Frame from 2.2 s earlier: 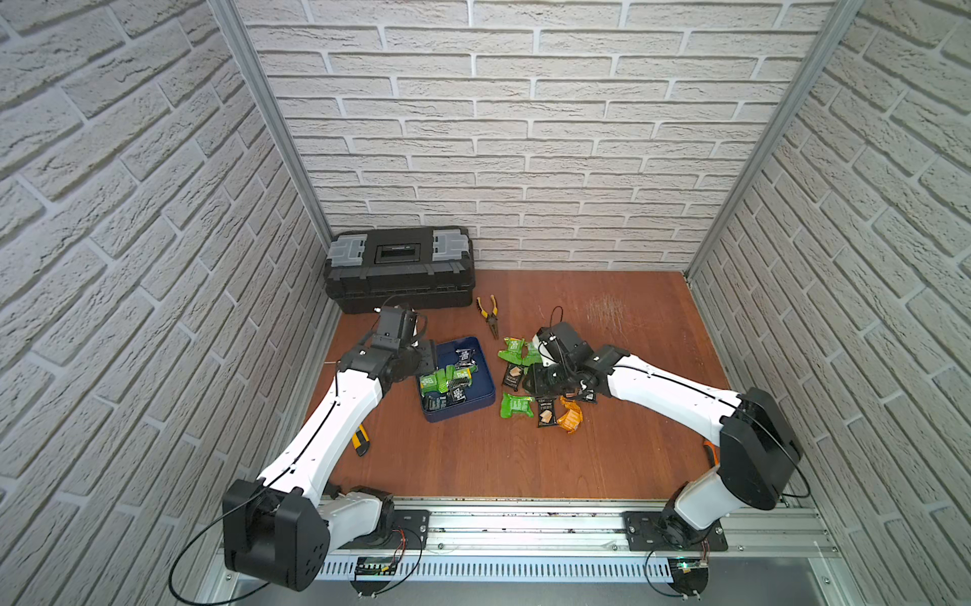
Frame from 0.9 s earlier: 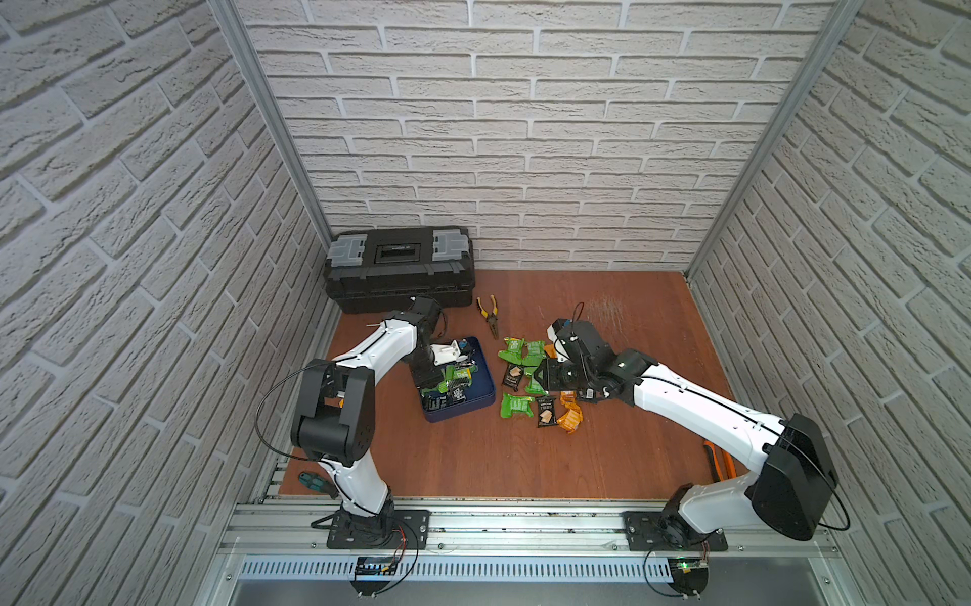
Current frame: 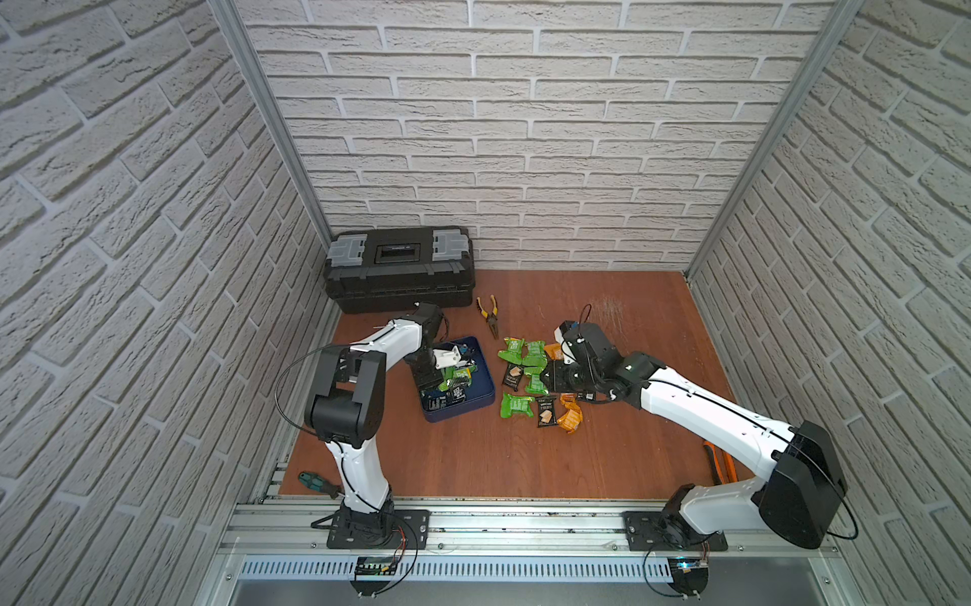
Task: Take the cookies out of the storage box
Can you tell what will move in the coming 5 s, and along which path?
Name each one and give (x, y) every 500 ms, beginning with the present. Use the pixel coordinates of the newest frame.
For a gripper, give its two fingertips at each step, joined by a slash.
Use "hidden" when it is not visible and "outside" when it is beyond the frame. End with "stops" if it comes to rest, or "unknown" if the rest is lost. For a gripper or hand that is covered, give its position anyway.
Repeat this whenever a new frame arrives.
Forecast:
green cookie packet: (434, 382) (437, 375) (441, 350) (429, 342) hidden (502, 355) (501, 357) (498, 360) stops
robot's left gripper: (428, 375)/(433, 389) (430, 374)/(433, 384) (431, 341)/(438, 350) (415, 357)/(429, 358) (413, 360)/(426, 357) (472, 347)/(484, 344) (489, 356)/(501, 354) (488, 363)/(500, 361) (486, 359)/(504, 356) (457, 345)/(477, 340) (436, 384)/(463, 375)
robot's right gripper: (541, 377)/(553, 377) (544, 375)/(556, 375) (527, 371)/(537, 370) (495, 370)/(505, 369) (481, 379)/(491, 377) (542, 347)/(553, 349) (561, 360)/(573, 362) (560, 360)/(571, 362) (559, 359)/(571, 362) (531, 356)/(542, 357) (519, 365)/(531, 365)

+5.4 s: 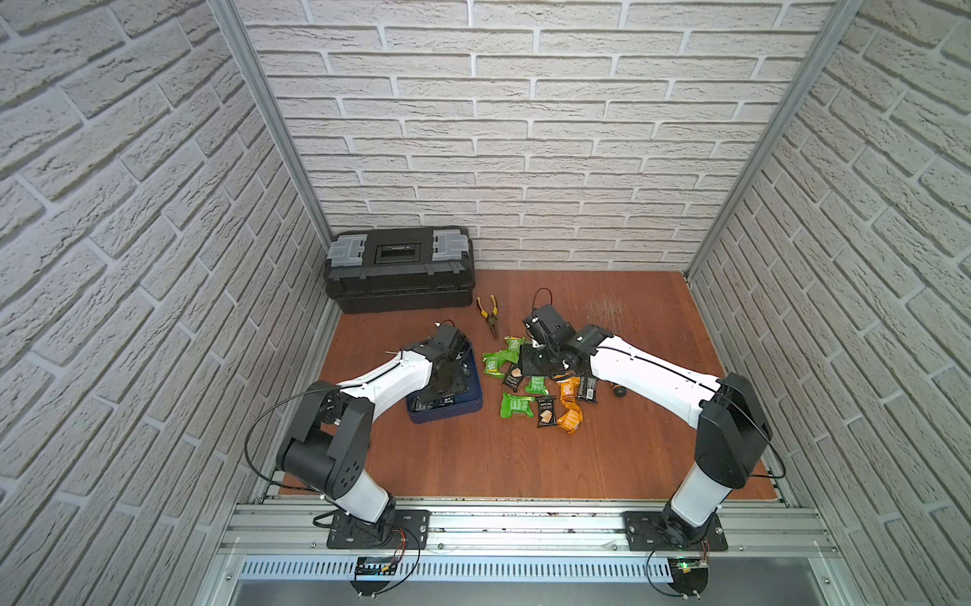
black cookie packet: (446, 397) (446, 397) (446, 397) (450, 394) (455, 390) (467, 358) (485, 352) (487, 354) (487, 364) (487, 381) (494, 383)
robot's left gripper: (434, 396)/(459, 388) (438, 400)/(458, 395) (441, 391)/(452, 388) (441, 384)/(451, 381) (447, 382)/(448, 382) (454, 350)/(455, 350) (483, 346)/(484, 346) (489, 349)/(490, 349) (454, 349)/(484, 343) (414, 374)/(441, 356) (411, 381)/(436, 364)
robot's right gripper: (519, 365)/(530, 365) (519, 365)/(530, 365) (519, 365)/(530, 365) (519, 365)/(530, 365) (520, 364)/(531, 365) (507, 364)/(519, 363) (485, 360)/(504, 353) (489, 366)/(500, 361) (496, 376)/(506, 373) (485, 394)/(496, 391) (489, 387)/(501, 386)

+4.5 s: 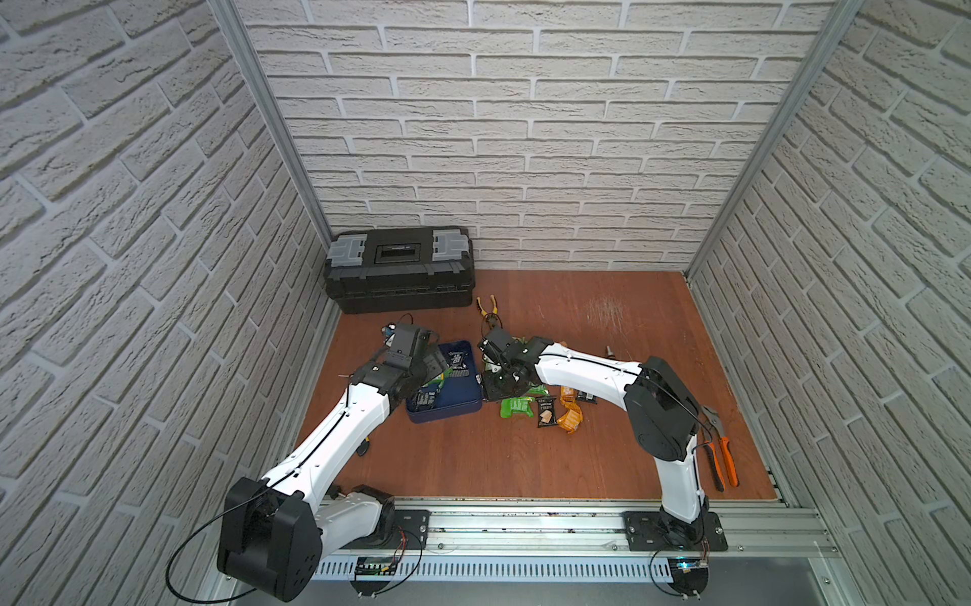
green cookie packet: (434, 379) (434, 379) (434, 379) (431, 379) (431, 379) (431, 379) (431, 379) (431, 379) (431, 379) (431, 377) (446, 359)
robot's left gripper: (413, 375)/(440, 357) (411, 381)/(436, 364) (409, 388)/(435, 376) (417, 355)/(446, 361) (423, 361)/(435, 385) (429, 363)/(436, 384) (435, 364)/(442, 384) (433, 364)/(439, 381) (434, 368)/(439, 381) (435, 369)/(439, 379) (447, 345)/(453, 356)
robot's right gripper: (486, 394)/(497, 392) (489, 387)/(500, 386) (483, 391)/(500, 389) (495, 369)/(514, 367) (511, 368)/(531, 367) (513, 366)/(533, 365) (516, 368)/(535, 366) (517, 369)/(536, 368) (520, 369)/(539, 368) stops

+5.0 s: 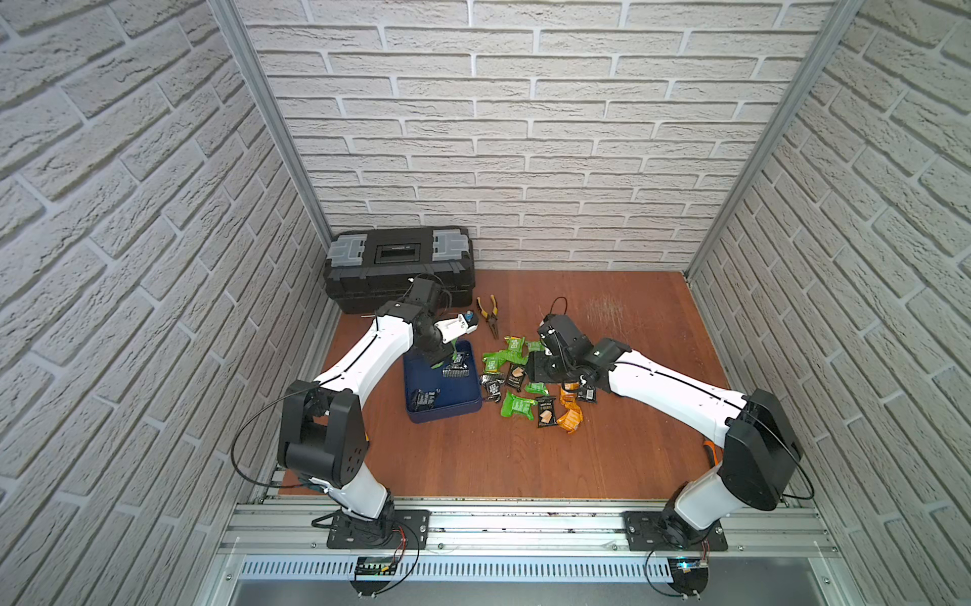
green cookie packet: (445, 359) (460, 356) (475, 352) (484, 349) stops
robot's left gripper: (444, 346)/(450, 356) (483, 329)/(494, 334) (485, 330)/(497, 331) (480, 342)/(492, 342) (474, 322)/(497, 322) (415, 350)/(439, 343) (429, 371)/(452, 368) (438, 362)/(463, 360) (444, 358)/(465, 358) (445, 356)/(458, 357) (445, 357)/(457, 357)
robot's right gripper: (527, 368)/(545, 369) (527, 366)/(546, 367) (530, 367)/(549, 369) (533, 369)/(551, 371) (533, 369)/(551, 371) (506, 364)/(523, 364) (497, 371)/(514, 370) stops

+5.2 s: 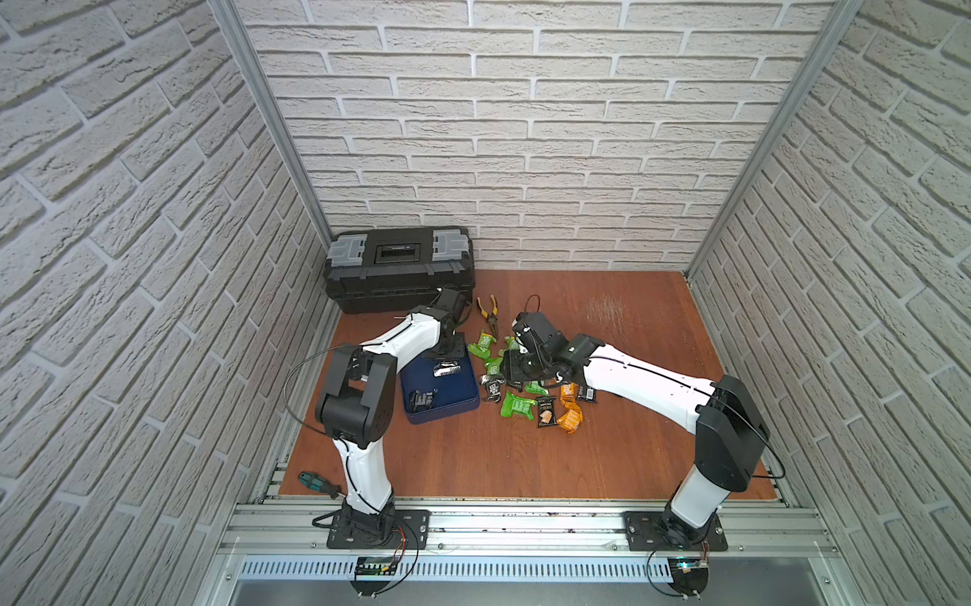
blue storage box: (439, 382) (439, 382) (435, 382) (429, 383) (429, 383) (429, 383) (429, 387) (431, 394) (434, 407) stops
black cookie packet: (446, 365) (463, 355) (479, 359) (475, 365) (475, 365) hidden hidden hidden hidden hidden hidden
black cookie packet: (422, 400) (422, 400) (419, 401) (414, 403) (414, 403) (414, 403) (415, 406) (418, 412) (424, 422) (426, 420) (448, 404)
robot's left gripper: (442, 355)/(454, 355) (464, 341)/(476, 341) (472, 351)/(483, 352) (466, 351)/(486, 352) (405, 324)/(425, 315) (359, 389)/(373, 367) (376, 407)/(385, 385) (374, 417)/(382, 396) (379, 414)/(386, 396) (373, 418)/(380, 399) (372, 411)/(382, 392)
robot's right gripper: (500, 369)/(517, 368) (508, 372)/(525, 372) (520, 371)/(537, 371) (520, 371)/(537, 371) (492, 360)/(509, 359) (433, 384)/(449, 377) (420, 403)/(432, 385) (414, 419)/(425, 399) (422, 433)/(429, 411) (426, 423)/(430, 411) (429, 394)/(437, 383)

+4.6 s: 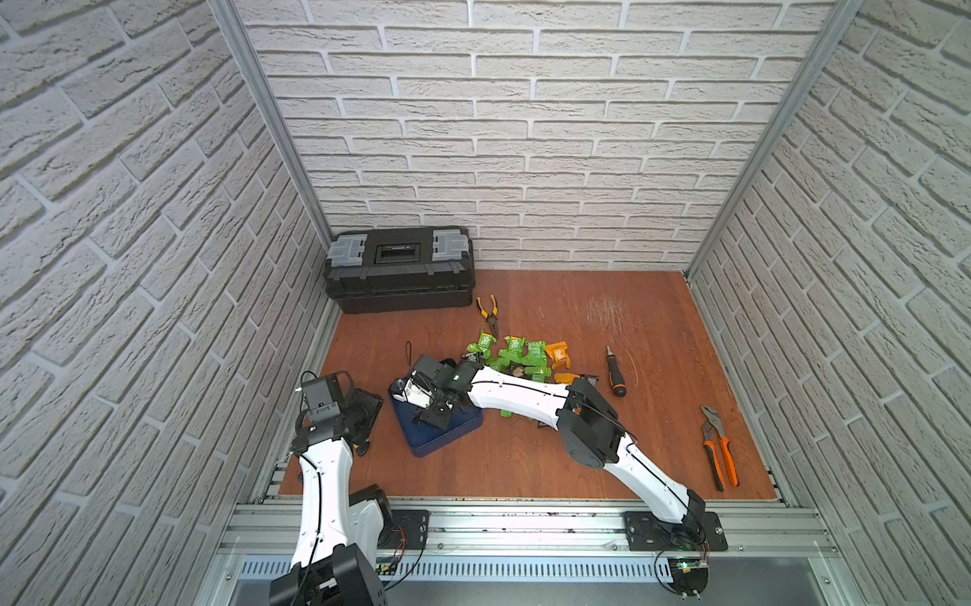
black cookie packet: (426, 420) (453, 400) (519, 434) stops
robot's left gripper: (372, 415)/(379, 397) (375, 412)/(386, 392) (386, 421)/(405, 402) (391, 420)/(408, 404) (395, 419)/(406, 412) (396, 412)/(398, 411) (395, 394)/(397, 394) (395, 399)/(397, 399) (405, 395)/(407, 394) (399, 401)/(400, 401) (397, 392)/(421, 392)
robot's right gripper: (426, 421)/(430, 409) (439, 390)/(448, 380) (517, 428)/(527, 420) (519, 438)/(532, 429) (511, 420)/(530, 409) (517, 405)/(537, 395) (527, 399)/(547, 391) (536, 392)/(556, 387) (541, 376)/(561, 372) (544, 378)/(564, 374) (550, 379)/(572, 375)

